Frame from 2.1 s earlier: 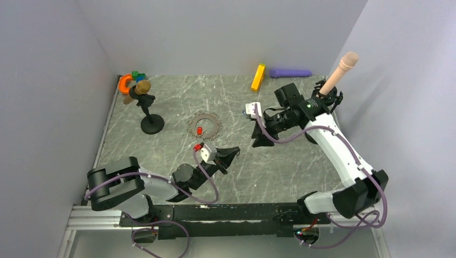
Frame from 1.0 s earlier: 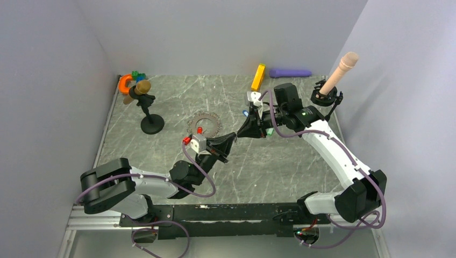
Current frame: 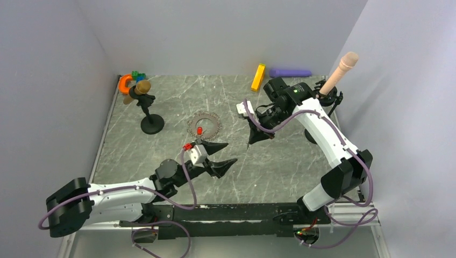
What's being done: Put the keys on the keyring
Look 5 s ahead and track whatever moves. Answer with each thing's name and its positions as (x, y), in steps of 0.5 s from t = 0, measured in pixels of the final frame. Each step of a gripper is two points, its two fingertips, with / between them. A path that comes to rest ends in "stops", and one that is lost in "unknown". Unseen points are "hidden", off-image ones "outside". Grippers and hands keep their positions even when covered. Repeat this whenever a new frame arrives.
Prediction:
key with black tag: (248, 148) (248, 150) (248, 151) (247, 152) (248, 153) (246, 152) (240, 150) (232, 147) (234, 145) stops
robot's left gripper: (229, 144)/(237, 158) (238, 145)/(244, 156) (245, 146)/(247, 150) (247, 147)/(248, 148) (248, 147)/(248, 147) (249, 148)/(249, 148) (243, 145)/(243, 145) (231, 141)/(231, 141) (233, 140)/(233, 140) stops
robot's right gripper: (249, 143)/(249, 143) (249, 147)/(249, 147) (249, 148)/(249, 148) (249, 148)/(249, 148) (249, 149)/(249, 149) (250, 149)/(250, 149) (247, 153)/(244, 147) (245, 142)/(244, 136) (239, 140)/(238, 134) (236, 140)/(235, 137) (236, 140)/(235, 138)

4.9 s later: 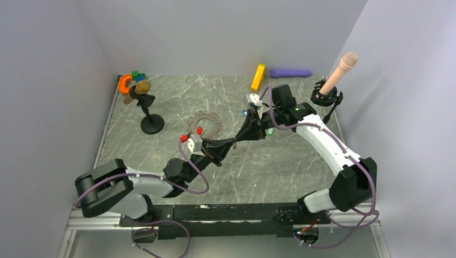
robot's left gripper: (235, 139)/(235, 139) (235, 139)/(235, 139) (221, 139)/(227, 147) (228, 144)/(236, 156) (234, 140)/(240, 150) (238, 141)/(241, 147) (242, 144)/(242, 144) (241, 144)/(241, 144) (240, 143)/(240, 143) (240, 142)/(240, 142) (235, 139)/(239, 146)
robot's right gripper: (236, 140)/(235, 138) (236, 140)/(236, 140) (241, 137)/(241, 137) (245, 142)/(245, 142) (243, 143)/(243, 143) stops

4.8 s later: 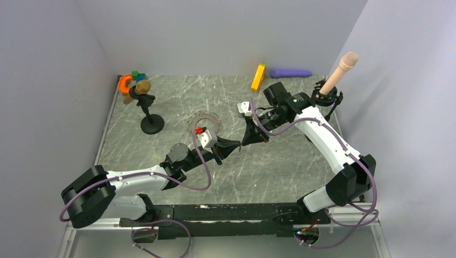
robot's left gripper: (240, 142)/(240, 143) (221, 139)/(227, 149) (208, 149)/(215, 158) (204, 152)/(211, 160) (199, 150)/(206, 158) (199, 151)/(206, 159) (198, 151)/(206, 159) (197, 151)/(205, 159) (198, 151)/(205, 159) (198, 151)/(205, 159) (194, 149)/(207, 157)
robot's right gripper: (242, 144)/(242, 144) (249, 148)/(249, 148) (259, 151)/(259, 151) (257, 153)/(257, 153) (244, 151)/(244, 151) (241, 152)/(241, 152) (241, 153)/(241, 153) (240, 154)/(241, 153) (240, 154)/(240, 151) (240, 152)/(240, 148) (247, 139)/(249, 132)

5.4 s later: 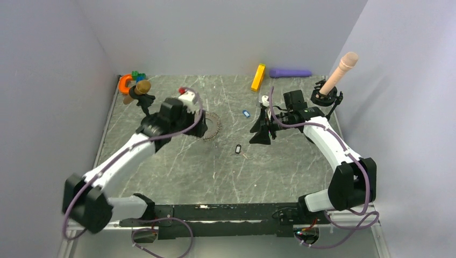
large metal keyring with red tag: (204, 125) (204, 125) (204, 125) (204, 125) (204, 126) (204, 126) (202, 127) (199, 129) (206, 144) (213, 158) (213, 159)
robot's left gripper: (190, 123)/(207, 128) (215, 107)/(222, 109) (215, 114)/(219, 115) (218, 118)/(222, 119) (218, 119)/(222, 120) (218, 121)/(221, 122) (219, 123)/(219, 123) (209, 124)/(209, 124) (203, 146)/(203, 146) (209, 149)/(209, 149) (214, 148)/(214, 148)
robot's right gripper: (249, 141)/(250, 132) (250, 134)/(252, 125) (250, 137)/(252, 129) (251, 137)/(252, 129) (251, 137)/(253, 129) (251, 138)/(253, 130) (251, 138)/(253, 130) (251, 142)/(251, 132) (232, 149)/(228, 136) (218, 149)/(215, 142) (217, 147)/(216, 144)

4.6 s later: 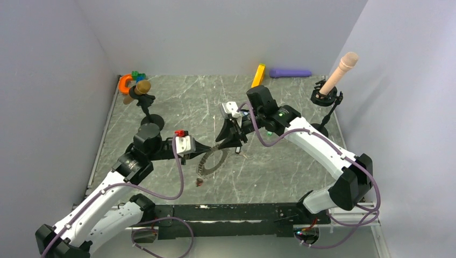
robot's left gripper: (211, 149)/(211, 149) (214, 148)/(214, 148) (215, 149)/(215, 149) (215, 149)/(215, 149) (215, 149)/(215, 149) (214, 146)/(214, 146) (215, 145)/(215, 145) (212, 143)/(214, 148) (204, 142)/(209, 153) (211, 147)/(213, 153) (215, 147)/(215, 151)
robot's right gripper: (218, 148)/(216, 142) (217, 147)/(216, 144) (217, 150)/(216, 148) (217, 150)/(216, 148) (217, 151)/(216, 149) (215, 149)/(215, 147) (215, 147)/(215, 147) (216, 149)/(216, 149) stops

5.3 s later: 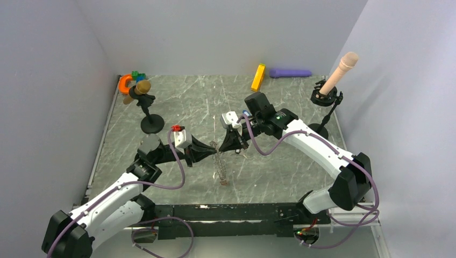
large metal keyring with red tag: (219, 162) (217, 160) (214, 162) (215, 162) (214, 162) (209, 164) (205, 171) (204, 166) (203, 173) (200, 169) (197, 162)
robot's left gripper: (216, 150)/(216, 151) (214, 154)/(214, 154) (211, 155)/(211, 155) (211, 158)/(211, 158) (210, 157)/(210, 157) (205, 157)/(205, 157) (203, 160)/(203, 160) (201, 160)/(201, 160) stops
robot's right gripper: (219, 152)/(219, 152) (220, 154)/(217, 148) (223, 155)/(220, 148) (227, 160)/(223, 152) (231, 161)/(225, 152) (234, 160)/(229, 151) (234, 157)/(229, 148) (238, 154)/(232, 140) (243, 152)/(240, 136) (246, 156)/(241, 142) (242, 152)/(238, 144)

